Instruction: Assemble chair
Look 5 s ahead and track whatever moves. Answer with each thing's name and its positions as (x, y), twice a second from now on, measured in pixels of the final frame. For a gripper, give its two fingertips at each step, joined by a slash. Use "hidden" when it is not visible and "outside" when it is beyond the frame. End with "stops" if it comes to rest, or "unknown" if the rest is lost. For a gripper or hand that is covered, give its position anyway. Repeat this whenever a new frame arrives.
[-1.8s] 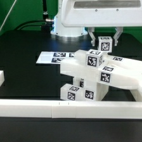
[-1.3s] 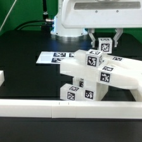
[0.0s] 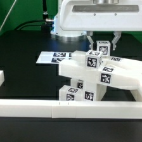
gripper: (97, 50)/(108, 50) (97, 49)/(109, 50) (99, 49)/(109, 51) (100, 49)/(110, 51) (92, 48)/(114, 51) (89, 49)/(116, 51) (91, 49)/(118, 49) (92, 50)/(116, 49) (98, 50)/(110, 49) (98, 49)/(110, 50) (99, 49)/(110, 50)

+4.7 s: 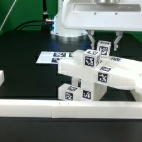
white cube nut with tags: (104, 49) (104, 49) (104, 49) (106, 50) stops
gripper: (98, 49)/(110, 50) (99, 49)/(110, 50) (101, 49)/(110, 51) (104, 49)/(110, 51) (99, 49)/(114, 52) (94, 51)/(118, 54) (94, 52)/(122, 53) (93, 53)/(120, 52) (101, 53)/(112, 53) stops

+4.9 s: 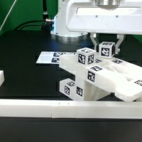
white cube nut with tags: (107, 50) (108, 50) (109, 51) (110, 51) (110, 51) (110, 51) (110, 51) (110, 51) (110, 50) (112, 50) (112, 51)
gripper: (101, 52)/(112, 53) (103, 52)/(112, 53) (104, 50)/(122, 53) (106, 45)/(133, 47) (101, 43)/(127, 45) (98, 45)/(125, 45) (98, 47)/(122, 44) (99, 49)/(117, 45) (104, 47)/(112, 46) (104, 47)/(115, 46) (105, 47)/(118, 47)

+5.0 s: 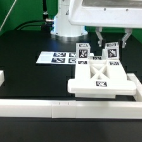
white cube nut with tags: (112, 51) (113, 53) (116, 67) (117, 72) (117, 72) (117, 72) (116, 72) (115, 72) (114, 73) (111, 73) (108, 73)
white chair assembly: (100, 74) (97, 76) (98, 91) (99, 97) (99, 97) (99, 97) (97, 97) (94, 97) (93, 97) (88, 96) (84, 95)
gripper: (105, 47)/(118, 47) (104, 46)/(122, 48) (99, 48)/(126, 48) (99, 48)/(126, 48) (88, 39)/(117, 38) (85, 42)/(114, 41) (86, 48)/(114, 48) (84, 48)/(112, 48) (85, 48)/(113, 48) (86, 48)/(115, 49) (85, 48)/(115, 49)

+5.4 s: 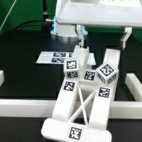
white cube nut with tags: (107, 73) (107, 73) (107, 73) (107, 73) (107, 73) (107, 72) (111, 66) (118, 59) (119, 59) (118, 66) (115, 74)
white chair assembly: (84, 95) (84, 95) (84, 95) (84, 95) (84, 95) (84, 94) (87, 88) (93, 80) (93, 83) (93, 90) (92, 97)
gripper: (87, 48)/(117, 49) (84, 36)/(115, 37) (80, 37)/(111, 38) (80, 36)/(110, 37) (80, 44)/(110, 46) (81, 48)/(111, 50) (83, 54)/(111, 56) (93, 58)/(121, 61) (94, 50)/(123, 53) (99, 39)/(129, 41) (93, 54)/(120, 57)

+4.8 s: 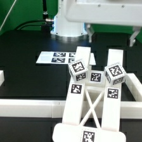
white cube nut with tags: (115, 74) (114, 74) (114, 74) (114, 74) (114, 74) (114, 69) (115, 62) (115, 59) stops
white chair assembly: (93, 97) (92, 97) (92, 97) (92, 97) (92, 97) (91, 91) (90, 84) (89, 80) stops
gripper: (95, 45)/(124, 47) (91, 50)/(119, 53) (89, 37)/(119, 39) (84, 41)/(114, 42) (80, 46)/(110, 48) (79, 53)/(108, 54) (94, 59)/(123, 61) (104, 57)/(133, 60) (108, 54)/(138, 56) (104, 50)/(135, 51) (100, 53)/(129, 52)

